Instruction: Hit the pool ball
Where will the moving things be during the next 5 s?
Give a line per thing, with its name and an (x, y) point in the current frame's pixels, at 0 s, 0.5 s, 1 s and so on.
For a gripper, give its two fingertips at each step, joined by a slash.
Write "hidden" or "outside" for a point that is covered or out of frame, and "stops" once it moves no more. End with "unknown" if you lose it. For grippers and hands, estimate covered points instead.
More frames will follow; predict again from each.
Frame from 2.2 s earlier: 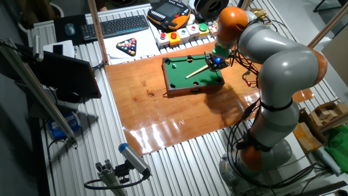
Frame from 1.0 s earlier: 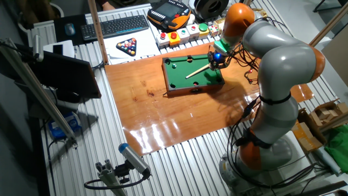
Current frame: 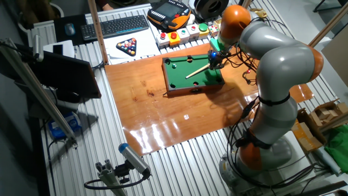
gripper: (210, 68)/(210, 68) (210, 68)/(210, 68) (210, 68)/(210, 68) (210, 68)/(210, 68) (211, 66)/(211, 66) (211, 64)/(211, 64) (209, 61)/(213, 66) stops

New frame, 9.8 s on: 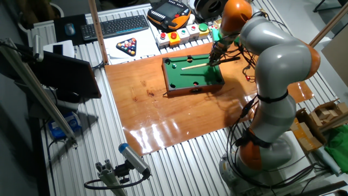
small wooden pool cue: (211, 64) (210, 64) (210, 65) (209, 67) (208, 68) (207, 70) (206, 71) (206, 72) (206, 73) stops
gripper: (210, 63)/(210, 65) (209, 64)/(209, 66) (209, 64)/(208, 67) (208, 66)/(208, 68) (207, 68)/(207, 70) (206, 69)/(205, 71) (206, 70)/(205, 72) (205, 71)/(204, 73) (204, 72)/(203, 74) (204, 73)/(203, 75) (203, 74)/(202, 76)

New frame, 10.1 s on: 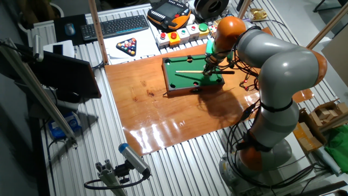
gripper: (205, 72)/(204, 74) (204, 71)/(204, 74) (204, 71)/(204, 73) (204, 70)/(204, 72) (203, 70)/(203, 72) (202, 70)/(202, 72) (202, 70)/(202, 72) (201, 69)/(202, 73) (204, 67)/(205, 70) (210, 67)/(210, 67) (211, 67)/(211, 67)

